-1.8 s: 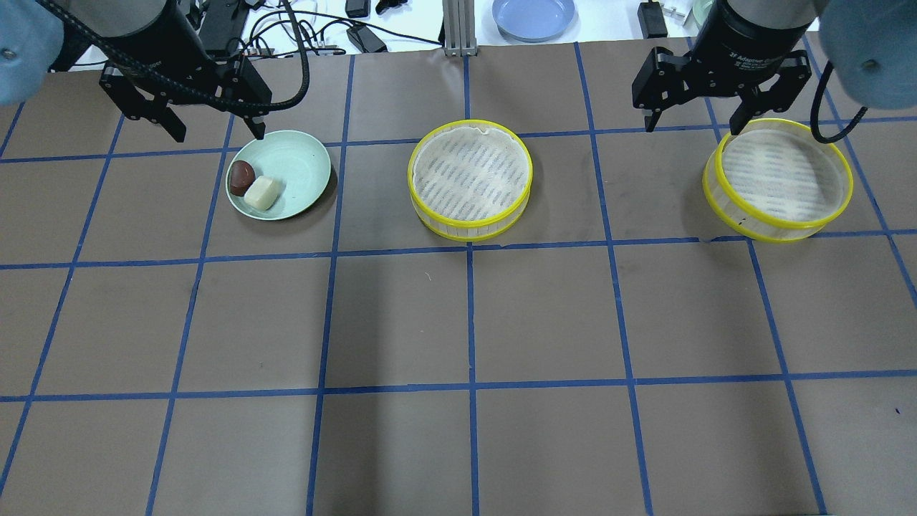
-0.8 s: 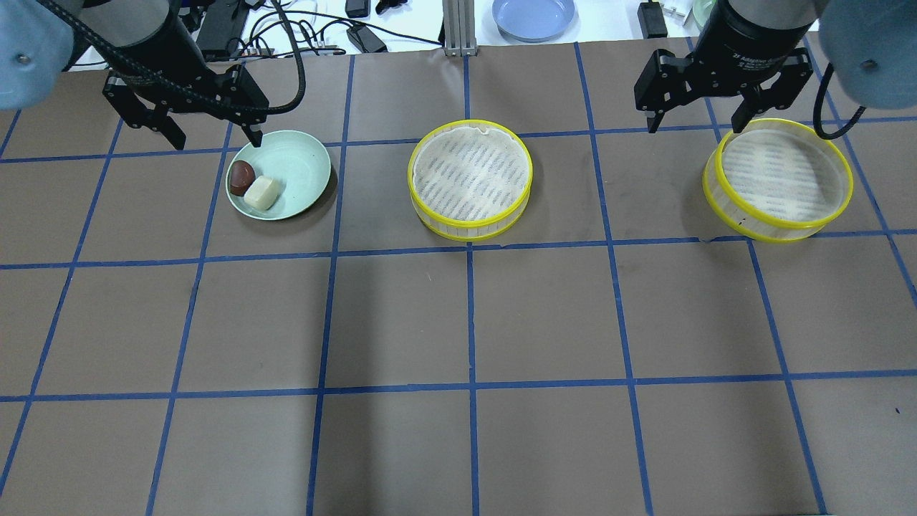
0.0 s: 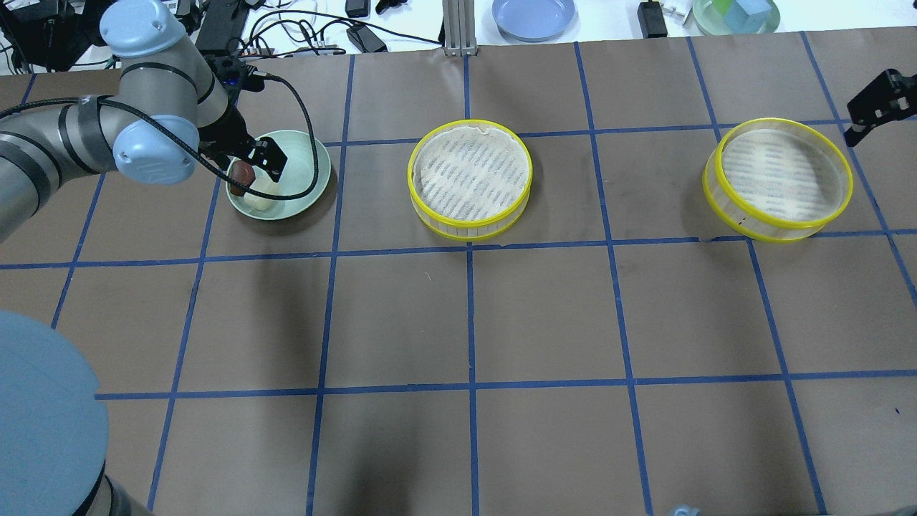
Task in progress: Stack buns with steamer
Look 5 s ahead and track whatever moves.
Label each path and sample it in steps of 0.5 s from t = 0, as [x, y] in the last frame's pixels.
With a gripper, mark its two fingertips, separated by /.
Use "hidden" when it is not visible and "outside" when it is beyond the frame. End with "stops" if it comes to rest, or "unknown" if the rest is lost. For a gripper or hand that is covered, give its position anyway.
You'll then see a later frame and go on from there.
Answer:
white bun: [262, 193] [262, 193] [263, 192] [292, 148] [340, 152] [390, 161] [434, 168] stops
yellow-rimmed steamer basket: [778, 179] [778, 179] [778, 179] [778, 179] [777, 180] [776, 181] [774, 181] [769, 170] [750, 153] [649, 126] [536, 124]
robot's left gripper: [229, 168]/[277, 178] [242, 182]/[280, 191] [259, 195]/[268, 197] [283, 153]/[287, 153] [374, 114]/[376, 113] [445, 133]/[448, 131] [428, 152]/[461, 131] [354, 140]/[403, 125] [251, 140]/[302, 142] [221, 164]/[270, 168] [219, 179]/[262, 181]
robot's right gripper: [847, 141]/outside [884, 162]/outside [868, 165]/outside [845, 165]/[886, 163] [830, 163]/[864, 162] [823, 170]/[849, 168] [832, 172]/[838, 172] [828, 157]/[833, 157] [787, 126]/[792, 126] [698, 110]/[704, 110] [597, 128]/[602, 129]

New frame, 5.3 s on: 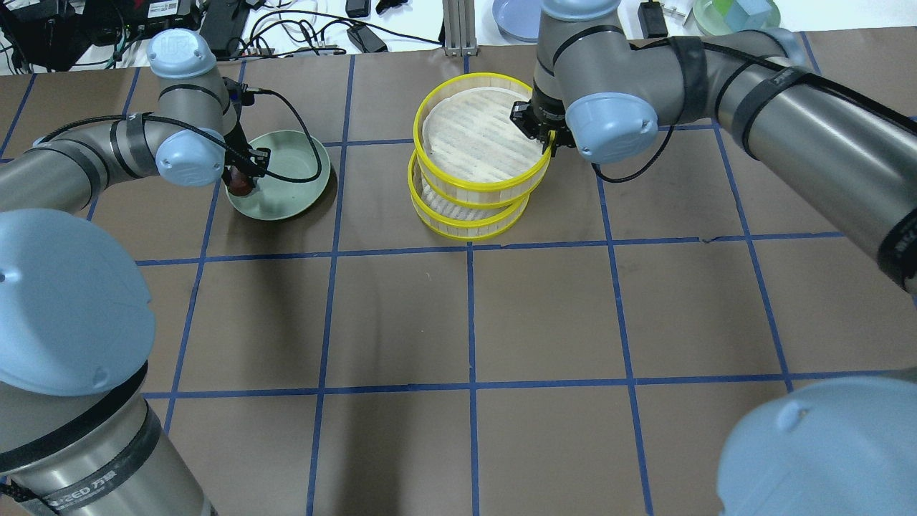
brown bun: [241, 178] [239, 173] [246, 157] [286, 132] [358, 125] [417, 124] [436, 119] [465, 124] [521, 156] stops
yellow-rimmed steamer basket: [483, 140] [476, 150] [475, 154] stops
robot's left gripper: [226, 182]/[258, 183] [237, 172]/[242, 172] [241, 145]/[247, 144] [286, 129]/[291, 128] [355, 123]/[359, 121] [418, 123]/[422, 119] [429, 126]/[440, 111] [410, 131]/[446, 85] [363, 129]/[404, 87] [262, 132]/[318, 110] [188, 139]/[256, 129]
robot's right gripper: [549, 150]/[554, 152] [538, 162]/[543, 163] [537, 168]/[541, 169] [534, 170]/[539, 171] [534, 170]/[539, 172] [530, 172]/[538, 174] [523, 170]/[541, 175] [520, 137]/[560, 146] [558, 93]/[624, 101] [600, 127]/[683, 126] [642, 141]/[725, 132]

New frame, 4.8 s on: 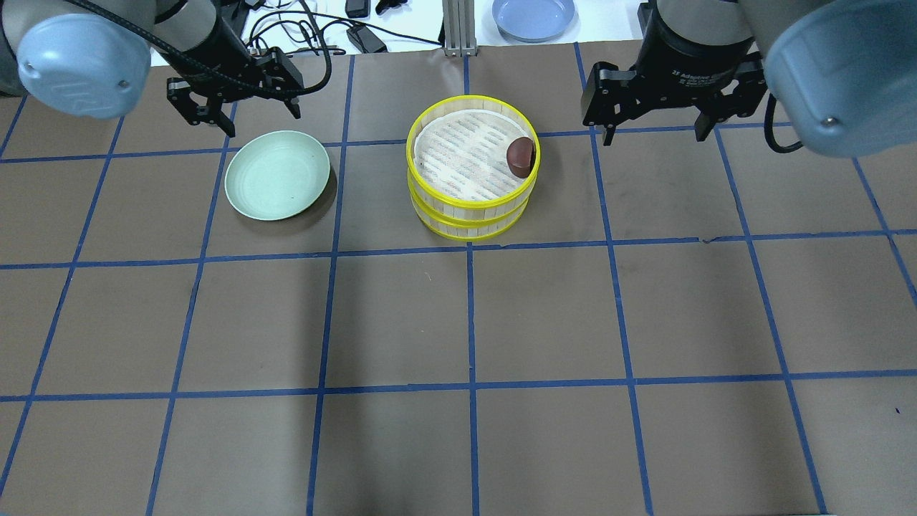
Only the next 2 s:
robot's left gripper: [219, 135]/[281, 121] [175, 139]/[246, 130] stops
robot's right gripper: [615, 143]/[699, 137] [659, 130]/[741, 121] [652, 114]/[733, 107] [647, 129]/[726, 123] [648, 137]/[728, 132]

